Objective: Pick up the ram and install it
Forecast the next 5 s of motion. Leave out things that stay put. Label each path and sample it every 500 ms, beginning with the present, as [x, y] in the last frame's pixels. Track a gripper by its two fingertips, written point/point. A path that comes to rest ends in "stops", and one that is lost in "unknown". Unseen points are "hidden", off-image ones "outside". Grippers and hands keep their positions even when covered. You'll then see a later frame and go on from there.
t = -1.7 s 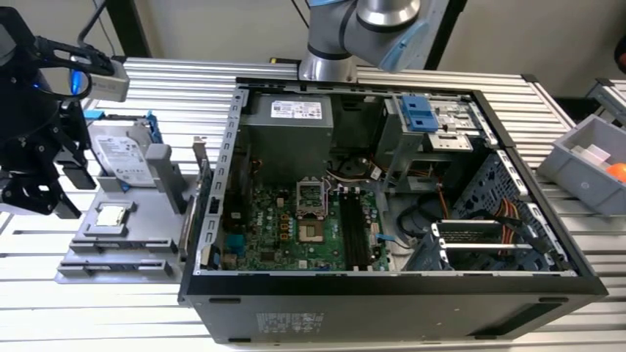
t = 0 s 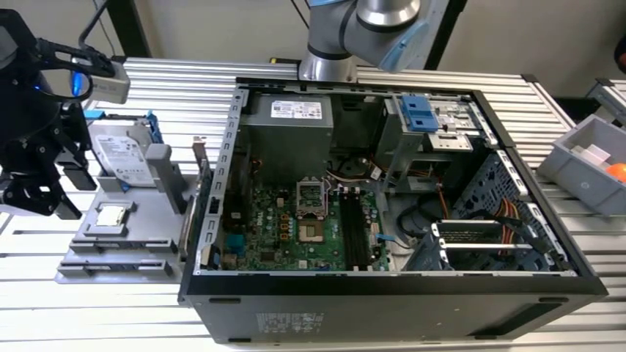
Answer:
gripper: [90, 169]/[56, 231] [90, 169]/[56, 231] [91, 170]/[57, 232] [91, 171]/[58, 233] [92, 172]/[59, 233] [93, 173]/[60, 235] [94, 175]/[62, 236] [96, 177]/[64, 238] [96, 179]/[65, 239] [99, 172]/[71, 233] [99, 171]/[72, 232]

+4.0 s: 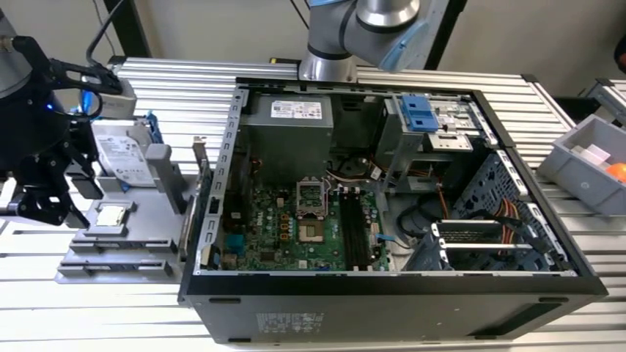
gripper: [96, 179]/[65, 239] [99, 172]/[71, 233] [99, 171]/[72, 232] [97, 174]/[69, 236] [97, 178]/[69, 240] [96, 180]/[69, 243] [96, 184]/[68, 247] [96, 187]/[68, 251] stops

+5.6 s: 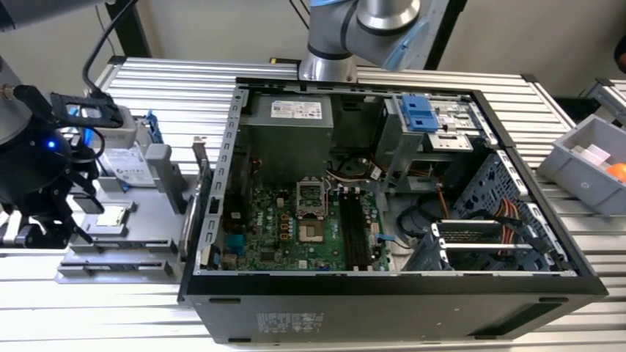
gripper: [97, 193]/[69, 258] [98, 195]/[71, 260] [101, 197]/[74, 261] [102, 200]/[75, 265] [102, 204]/[75, 268] [103, 206]/[77, 271] [104, 208]/[79, 272] [105, 209]/[80, 273] [106, 211]/[81, 275] stops

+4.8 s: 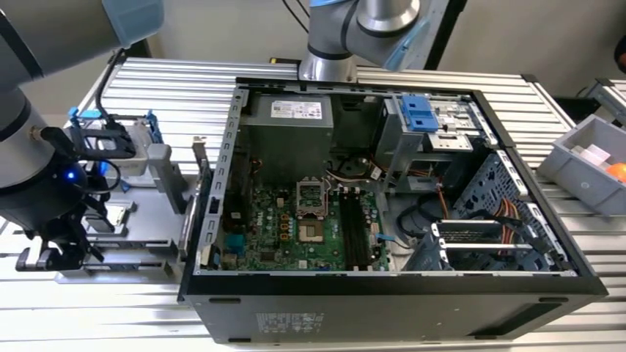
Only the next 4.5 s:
gripper: [108, 213]/[83, 277] [108, 214]/[83, 277] [109, 215]/[85, 278] [111, 216]/[87, 278] [113, 218]/[89, 280] [114, 221]/[90, 282] [115, 224]/[92, 285] [117, 225]/[94, 285] [119, 228]/[96, 288] [121, 232]/[97, 291]

